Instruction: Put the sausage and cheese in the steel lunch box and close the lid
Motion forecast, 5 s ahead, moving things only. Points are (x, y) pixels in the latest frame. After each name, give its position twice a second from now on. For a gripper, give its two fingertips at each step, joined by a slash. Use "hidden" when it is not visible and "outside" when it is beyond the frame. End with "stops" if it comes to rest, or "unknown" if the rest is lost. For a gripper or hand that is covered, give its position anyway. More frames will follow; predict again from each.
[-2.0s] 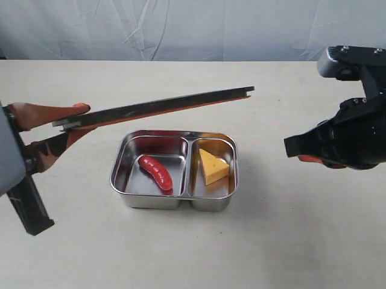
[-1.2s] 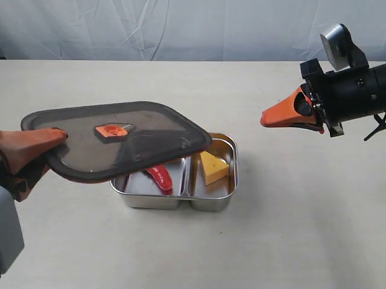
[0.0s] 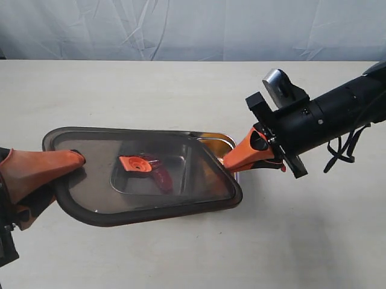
dark translucent lid with orange valve: (140, 175) (142, 170) (140, 161) (134, 157) (131, 153) (140, 150) (142, 138) (142, 126) (144, 123) (144, 123) (163, 125)
robot's left gripper: (78, 155)/(79, 167) (77, 153)/(78, 165) (74, 149)/(76, 162) (77, 152)/(78, 165) (62, 137)/(64, 150) (66, 156)/(69, 169) (71, 161)/(75, 176) (70, 157)/(75, 175) (58, 146)/(65, 165) (57, 146)/(64, 164) (42, 126)/(62, 172)
robot's right gripper: (224, 164)/(225, 165) (228, 151)/(228, 151) (226, 139)/(227, 139) (206, 133)/(226, 162) (178, 145)/(198, 169) (193, 124)/(203, 140) (196, 99)/(202, 112) (192, 69)/(197, 84) (211, 62)/(215, 76) (211, 62)/(215, 76) (218, 55)/(221, 65)

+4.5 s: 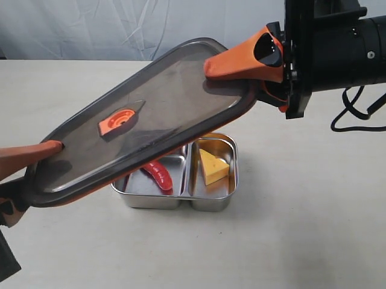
dark translucent lid with orange valve: (144, 123) (163, 125) (181, 128) (193, 129) (177, 121) (166, 121) (163, 132) (162, 139) (164, 142) (166, 144) (169, 147)
robot's left gripper: (57, 146)/(64, 164) (42, 126)/(62, 172) (24, 117)/(47, 158) (24, 118)/(47, 159) (27, 119)/(50, 161) stops
robot's right gripper: (211, 62)/(215, 76) (218, 55)/(221, 65) (238, 89)/(241, 97) (241, 100)/(245, 107) (216, 99)/(222, 106) (194, 104)/(201, 110) (192, 113)/(199, 118) (192, 118)/(199, 122) (198, 128)/(205, 132) (197, 128)/(208, 134) (192, 139)/(219, 145)

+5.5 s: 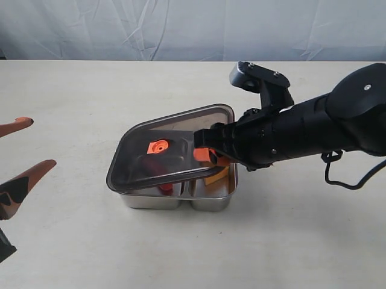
dark translucent lid with orange valve: (171, 150) (174, 156) (174, 158) (174, 161) (175, 162) (175, 162) (175, 158) (174, 158) (173, 160) stops
robot's left gripper: (28, 120)/(51, 162) (28, 120)/(51, 162) (28, 120)/(51, 162) (28, 120)/(51, 162) (21, 117)/(45, 158) (82, 157)/(83, 159) (148, 192)/(148, 192) (146, 214)/(146, 215) (149, 198)/(149, 199) (96, 125)/(96, 125) (124, 165)/(124, 166)
robot's right gripper: (196, 152)/(224, 154) (209, 168)/(238, 170) (213, 171)/(242, 173) (228, 188)/(259, 186) (243, 179)/(247, 178) (239, 165)/(243, 164) (233, 179)/(237, 179) (228, 193)/(232, 192) (227, 166)/(231, 166) (228, 144)/(232, 144) (224, 166)/(227, 166)

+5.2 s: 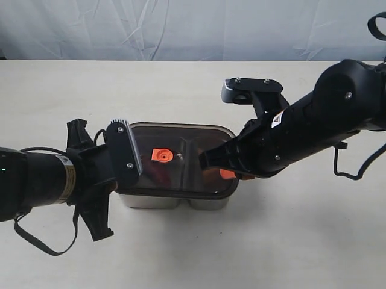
robot's left gripper: (123, 176)/(124, 176) (119, 170)/(119, 171) (62, 99)/(63, 100) (20, 223)/(20, 224) outside outside outside outside stops
robot's right gripper: (223, 171)/(227, 171) (222, 164)/(226, 163) (258, 137)/(262, 135) (315, 250)/(319, 249) (314, 251)/(318, 250) (314, 251)/(318, 250) (322, 242)/(326, 241) outside outside outside outside

